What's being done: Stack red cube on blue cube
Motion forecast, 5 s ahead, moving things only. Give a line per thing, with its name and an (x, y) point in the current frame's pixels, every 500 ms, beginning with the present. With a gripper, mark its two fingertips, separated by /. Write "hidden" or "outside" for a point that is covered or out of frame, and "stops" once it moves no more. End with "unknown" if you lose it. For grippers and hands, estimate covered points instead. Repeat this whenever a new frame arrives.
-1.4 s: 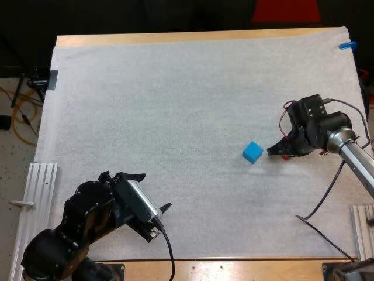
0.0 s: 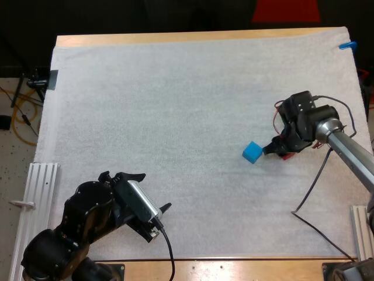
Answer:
red cube: (287, 150) hidden hidden hidden hidden hidden (255, 148) stops
robot's left gripper: (145, 178)/(170, 203) (145, 178)/(170, 203) (145, 178)/(170, 203) (145, 178)/(170, 203) (145, 178)/(170, 203) (145, 178)/(170, 203) (145, 178)/(170, 203) (143, 174)/(169, 195) (82, 135)/(117, 141) (70, 138)/(110, 148) (64, 187)/(105, 199)
robot's right gripper: (279, 150)/(293, 139) (283, 138)/(295, 128) (260, 139)/(270, 126) (248, 146)/(256, 133) (247, 148)/(255, 135) (248, 150)/(257, 135) (242, 142)/(255, 123) (248, 117)/(267, 96) (319, 78)/(349, 63) (355, 129)/outside (356, 188)/outside

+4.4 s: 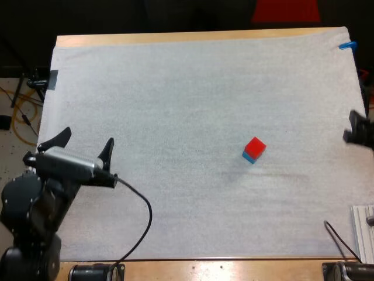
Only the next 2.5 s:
robot's left gripper: (72, 131)/(110, 139) (64, 179)/(105, 190) (75, 203)/(112, 212) (86, 200)/(120, 207) stops
robot's right gripper: (354, 116)/outside (358, 178)/outside (353, 198)/outside (344, 206)/outside stops

